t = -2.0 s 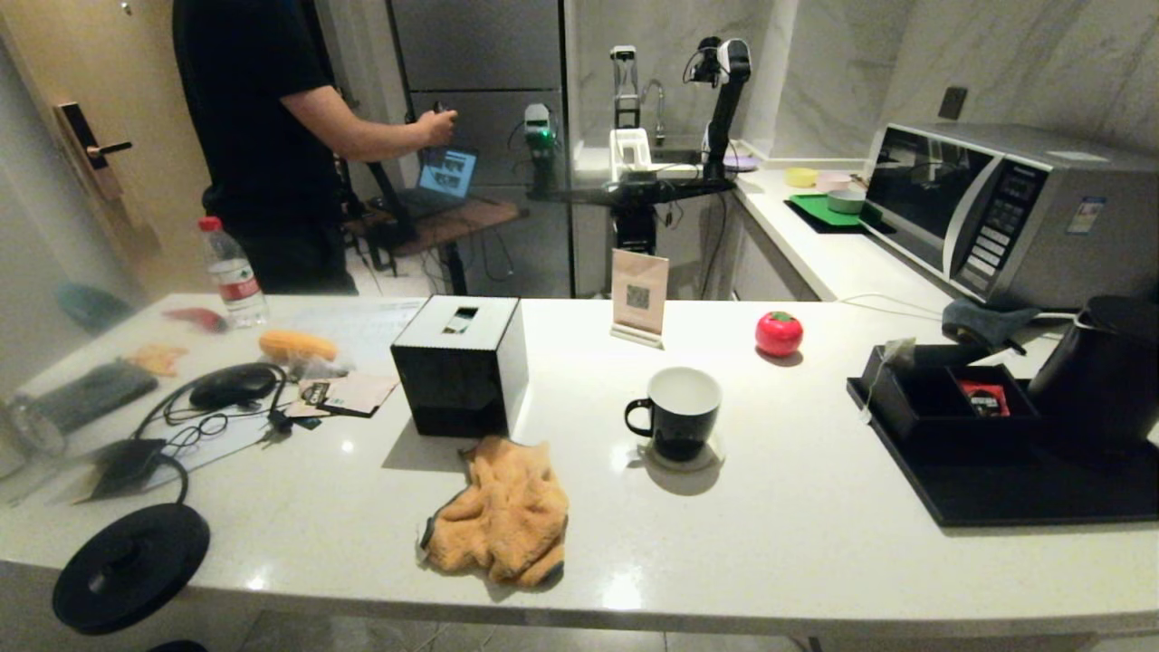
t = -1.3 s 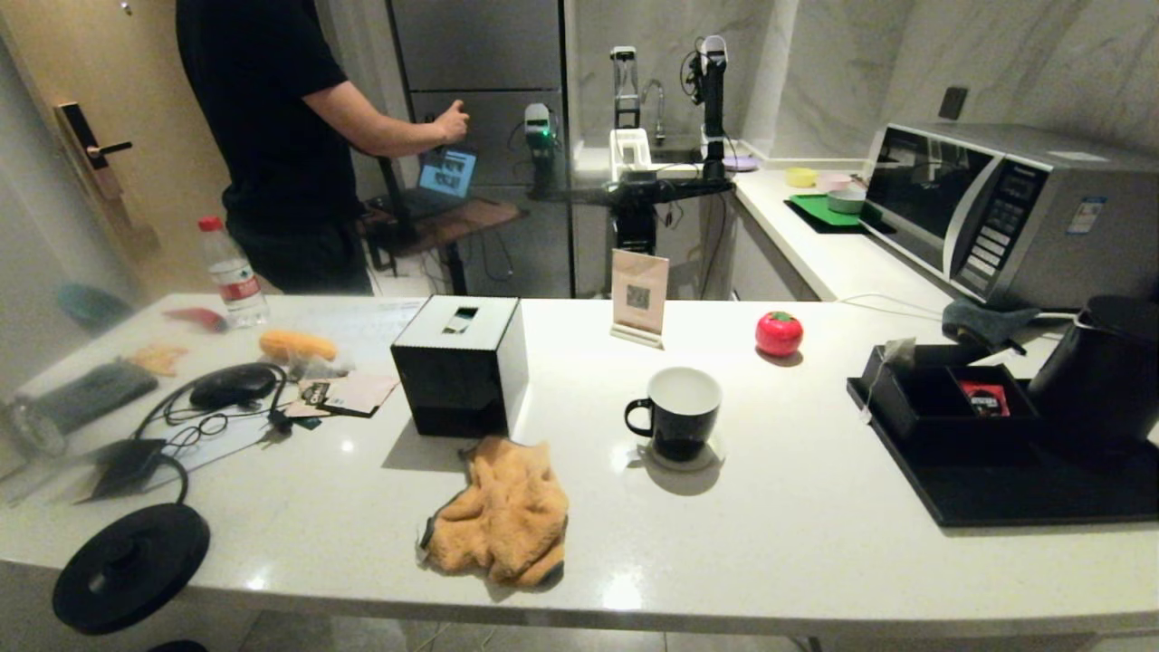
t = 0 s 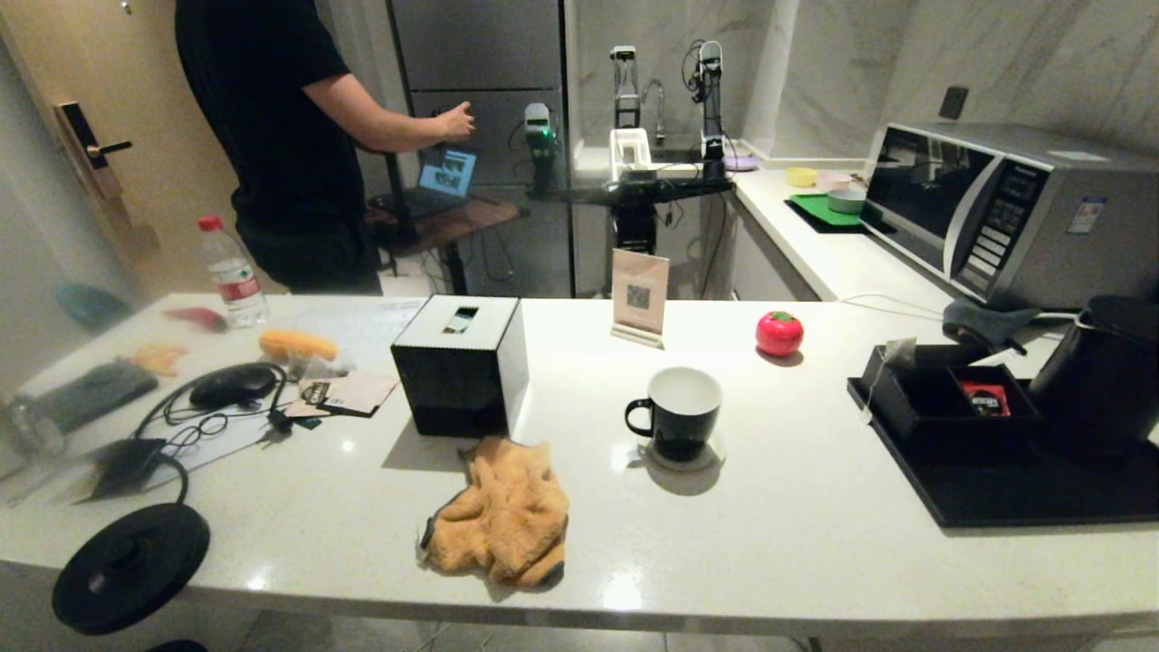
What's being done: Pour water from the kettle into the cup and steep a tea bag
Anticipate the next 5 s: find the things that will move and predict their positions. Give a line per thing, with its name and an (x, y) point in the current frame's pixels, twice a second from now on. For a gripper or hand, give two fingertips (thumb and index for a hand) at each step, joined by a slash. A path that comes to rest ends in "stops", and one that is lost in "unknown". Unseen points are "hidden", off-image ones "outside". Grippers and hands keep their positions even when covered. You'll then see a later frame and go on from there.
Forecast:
person's right hand: (467, 103)/(474, 118) (474, 107)/(480, 121) (486, 112)/(491, 123) (489, 109)/(495, 123) (490, 113)/(496, 125) (489, 115)/(498, 129) (493, 116)/(500, 130) (500, 120)/(505, 132) (504, 121)/(509, 133) (503, 119)/(508, 132) (489, 107)/(496, 120)

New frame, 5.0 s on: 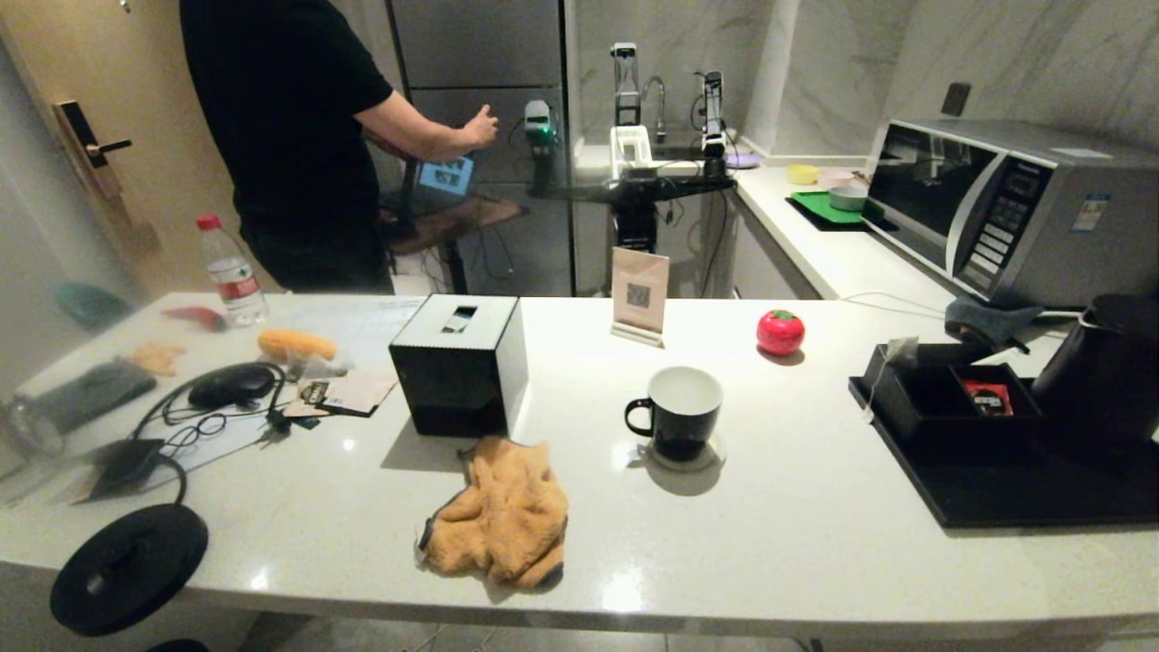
person's right hand: (489, 107)/(496, 120) (464, 112)/(475, 125) (473, 134)/(482, 147) (485, 148)/(494, 160) (484, 141)/(492, 153) (482, 132)/(489, 144) (480, 125)/(487, 136) (478, 126)/(484, 138) (476, 126)/(481, 140) (478, 132)/(484, 146) (486, 143)/(491, 154)
person's left hand: outside (393, 138)/(388, 156) (398, 145)/(395, 161) (412, 152)/(408, 168) (409, 150)/(406, 166) (405, 148)/(402, 163) (402, 147)/(398, 161) outside outside outside outside
robot's right gripper: outside (1154, 351)/outside (1136, 344)/outside (1127, 339)/outside (1129, 340)/outside (1121, 329)/outside (1119, 328)/outside (1140, 331)/outside (1148, 332)/outside (1150, 329)/outside outside

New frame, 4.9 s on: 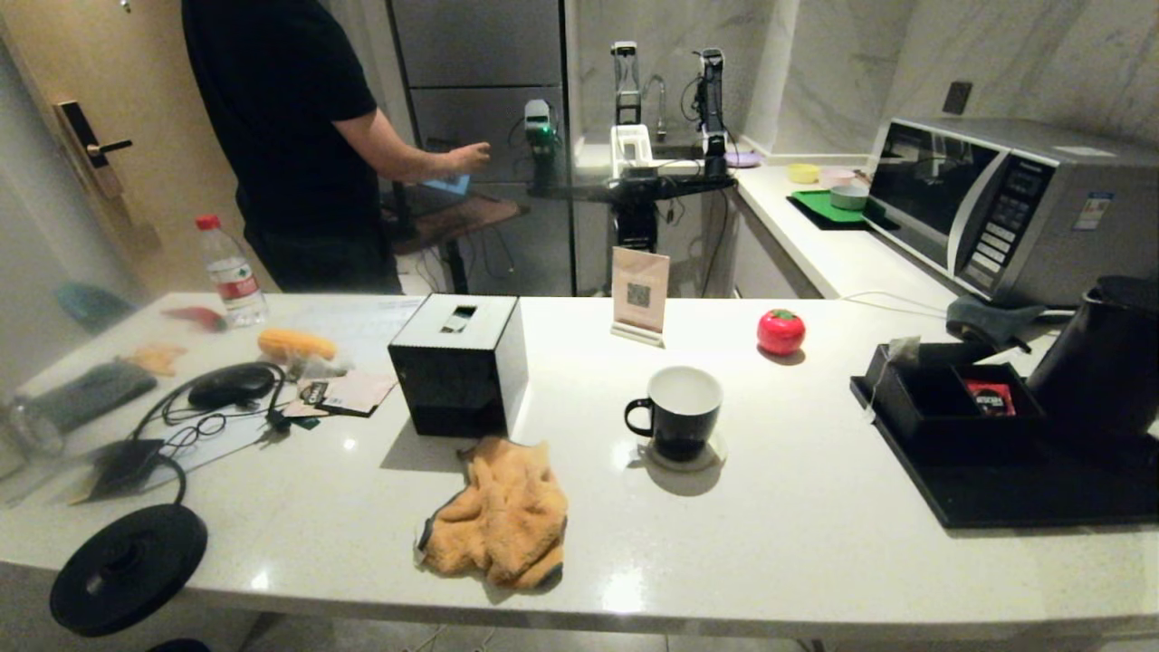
black electric kettle: (1108, 357) (1106, 347) (1102, 338) (1091, 323) (1079, 311) (1058, 301) (1035, 291) (1000, 287) (961, 287) (925, 291) (902, 303)
person's right hand: (485, 143)/(491, 154) (491, 144)/(495, 155) (492, 138)/(496, 149) (486, 128)/(491, 142) (465, 119)/(472, 132) (455, 132)/(462, 145) (448, 148)/(453, 162) (449, 154)/(453, 170) (454, 157)/(455, 174) (455, 152)/(454, 170) (451, 132)/(454, 149)
person's left hand: outside outside outside outside (386, 138)/(382, 150) (391, 143)/(387, 158) (397, 149)/(393, 166) (401, 152)/(397, 170) (404, 155)/(401, 171) (405, 153)/(400, 169) (394, 147)/(390, 163)
robot's right gripper: outside outside outside outside (1157, 260)/outside (1144, 248)/outside (1108, 236)/(1129, 239) (1074, 229)/(1096, 231) (1024, 237)/(1046, 239) (985, 238)/(1009, 240) (973, 252)/(998, 253)

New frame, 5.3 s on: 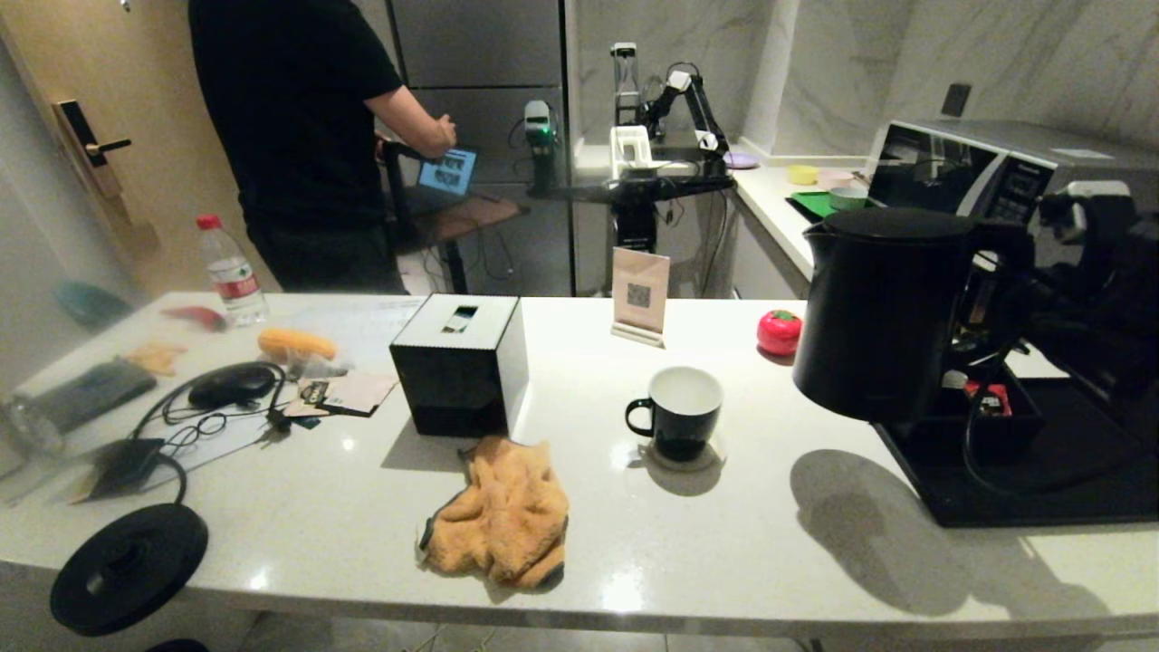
black electric kettle: (895, 312) (881, 330) (860, 344) (850, 354) (837, 354) (825, 353) (826, 359) (824, 365) (820, 359) stops
person's right hand: (447, 116)/(455, 132) (456, 126)/(465, 139) (464, 147)/(465, 163) (465, 160)/(464, 173) (471, 165)/(467, 177) (478, 168)/(471, 181) (481, 172)/(474, 183) (482, 171)/(474, 181) (475, 158)/(471, 171) (466, 141)/(468, 154) (457, 134)/(463, 147)
robot's right gripper: (965, 258)/(991, 258) (948, 266)/(974, 266) (927, 282)/(953, 280) (915, 289)/(940, 286) (892, 273)/(916, 268) (878, 280)/(900, 274) (873, 284)/(896, 277) (867, 286)/(889, 278) (866, 278)/(887, 268) (851, 270)/(872, 259) (844, 262)/(864, 249)

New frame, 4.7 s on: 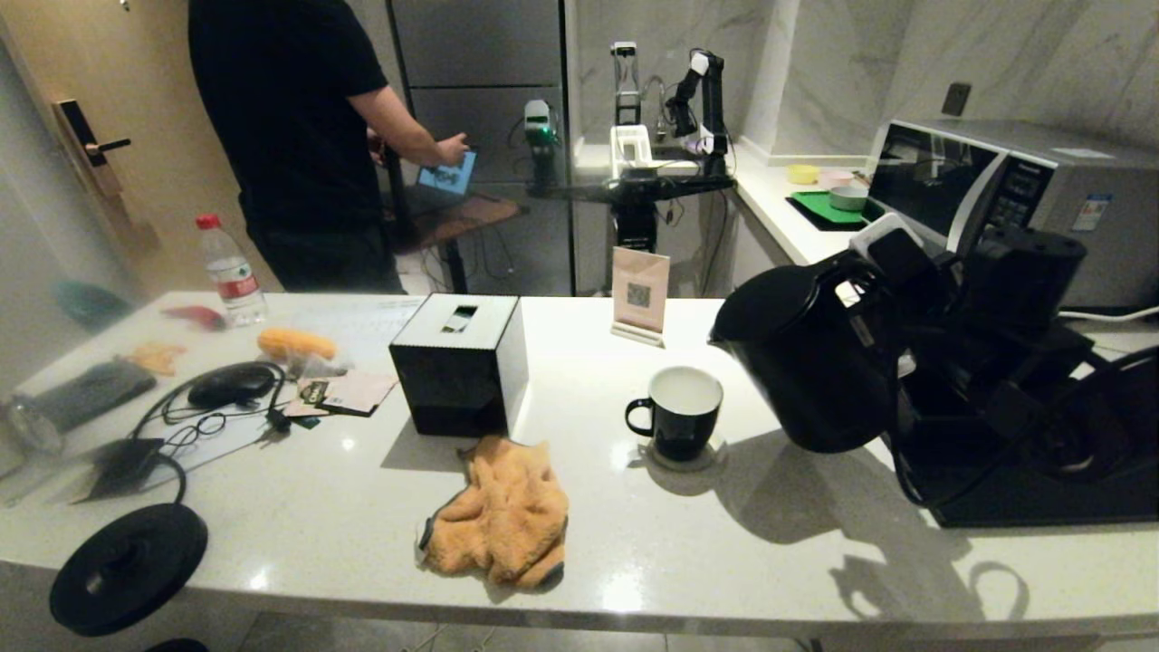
person's left hand: (384, 141)/(380, 158) (394, 137)/(390, 151) (404, 149)/(400, 168) (411, 154)/(406, 174) (411, 154)/(406, 174) (393, 145)/(393, 163) outside outside outside outside outside
robot's right gripper: (849, 264)/(869, 253) (841, 264)/(861, 251) (838, 267)/(857, 253) (824, 269)/(843, 255) (821, 268)/(840, 253) (817, 266)/(834, 251) (815, 262)/(832, 247) (811, 260)/(828, 244) (809, 251)/(825, 236) stops

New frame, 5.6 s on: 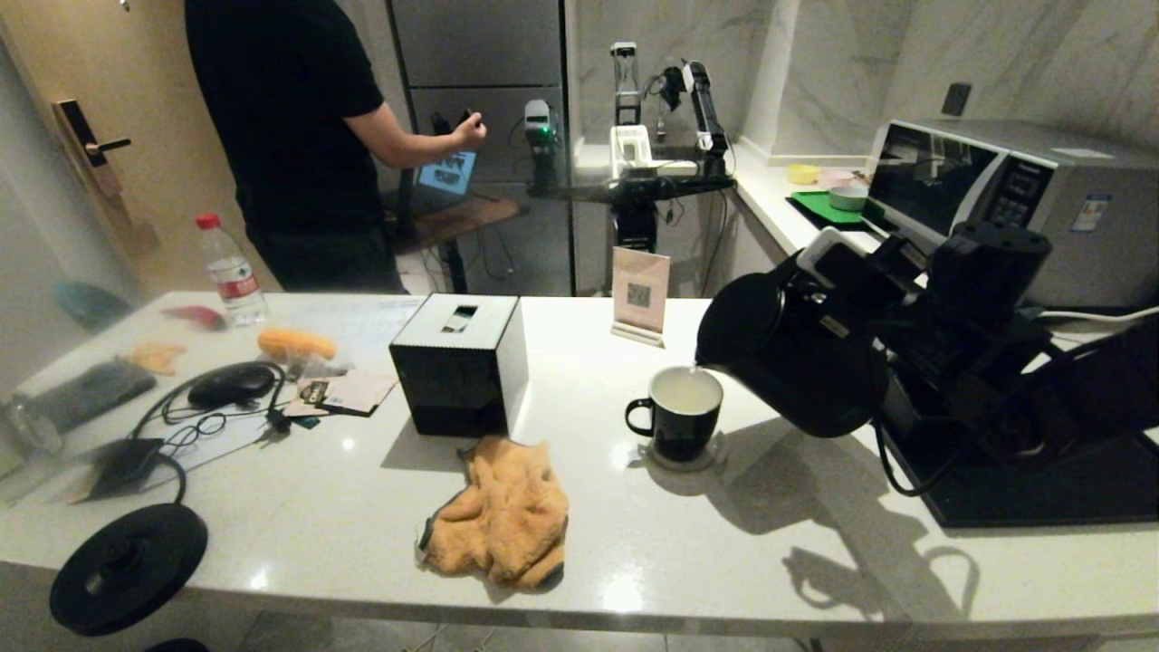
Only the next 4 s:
black electric kettle: (800, 346) (802, 344) (804, 342) (804, 346) (804, 348) (806, 347) (808, 343) (811, 336) (835, 305)
robot's right gripper: (811, 249)/(827, 234) (813, 247)/(829, 231) (815, 245)/(831, 229) (815, 248)/(832, 233) (816, 250)/(832, 234) (816, 249)/(832, 233) (828, 246)/(846, 232) (848, 249)/(869, 238) (896, 228)/(920, 221)

